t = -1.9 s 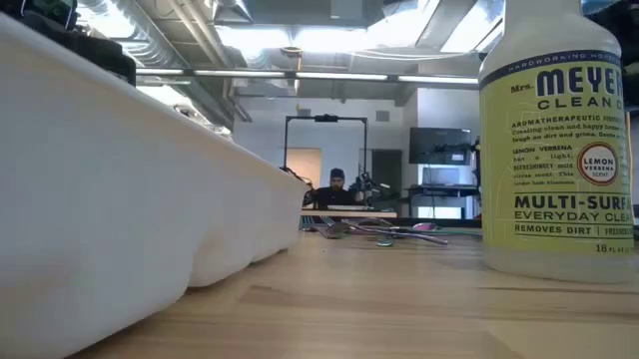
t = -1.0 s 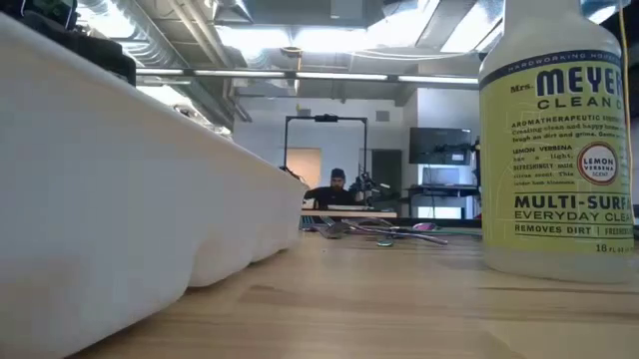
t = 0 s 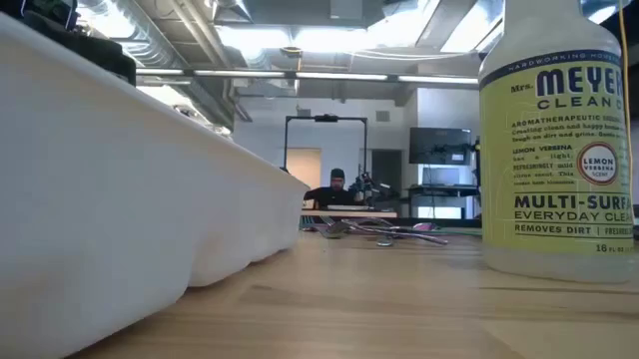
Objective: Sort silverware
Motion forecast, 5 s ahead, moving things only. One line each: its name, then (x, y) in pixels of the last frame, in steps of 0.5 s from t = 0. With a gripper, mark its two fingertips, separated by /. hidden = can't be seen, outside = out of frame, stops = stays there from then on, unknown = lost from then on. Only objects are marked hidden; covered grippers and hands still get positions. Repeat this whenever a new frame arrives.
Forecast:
spray bottle with green label: (556, 140) (556, 139) (555, 138) (571, 125) (435, 42) (440, 78) (444, 114) (461, 152) (470, 169) (470, 172) (471, 175)
right gripper: outside outside outside outside outside outside (438, 74)/(451, 76) (449, 106)/(463, 106) (448, 107)/(464, 109) (438, 83)/(457, 89) (428, 60)/(450, 69)

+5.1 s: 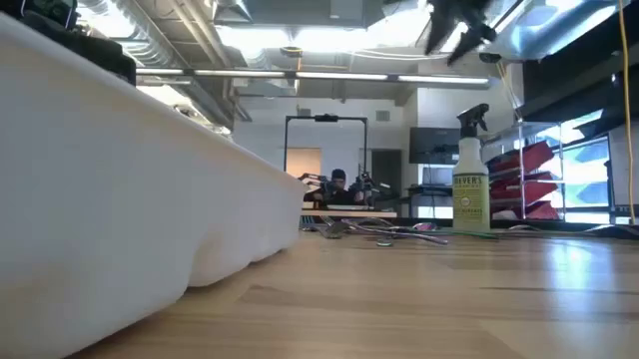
right gripper: (426, 55)/(448, 65) (428, 90)/(444, 100) (429, 126)/(440, 135) (401, 145)/(408, 149) (363, 182)/(369, 184) (351, 202)/(357, 204) (316, 154)/(322, 164) (274, 91)/(278, 110) (235, 86)/(244, 108) (224, 86)/(234, 104) (237, 91)/(245, 104)

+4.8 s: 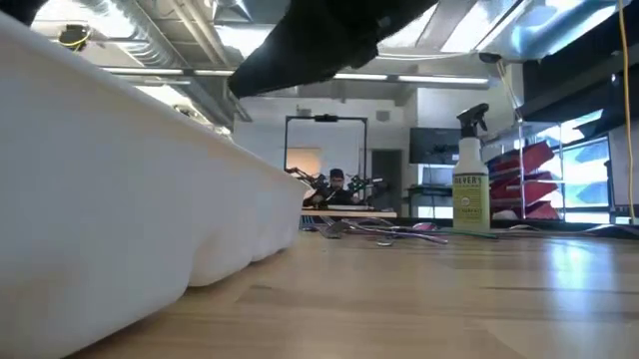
white cutlery tray: (125, 194) (125, 194) (125, 194) (132, 187) (151, 177) (155, 176) (150, 178) (188, 186) (278, 196) (293, 196) (308, 197)
right gripper: (228, 82)/(237, 97) (250, 104)/(257, 116) (272, 127)/(278, 135) (371, 179)/(380, 184) (398, 166)/(412, 173) (357, 168)/(370, 174) (322, 199)/(334, 206) (310, 203)/(323, 210) outside outside outside

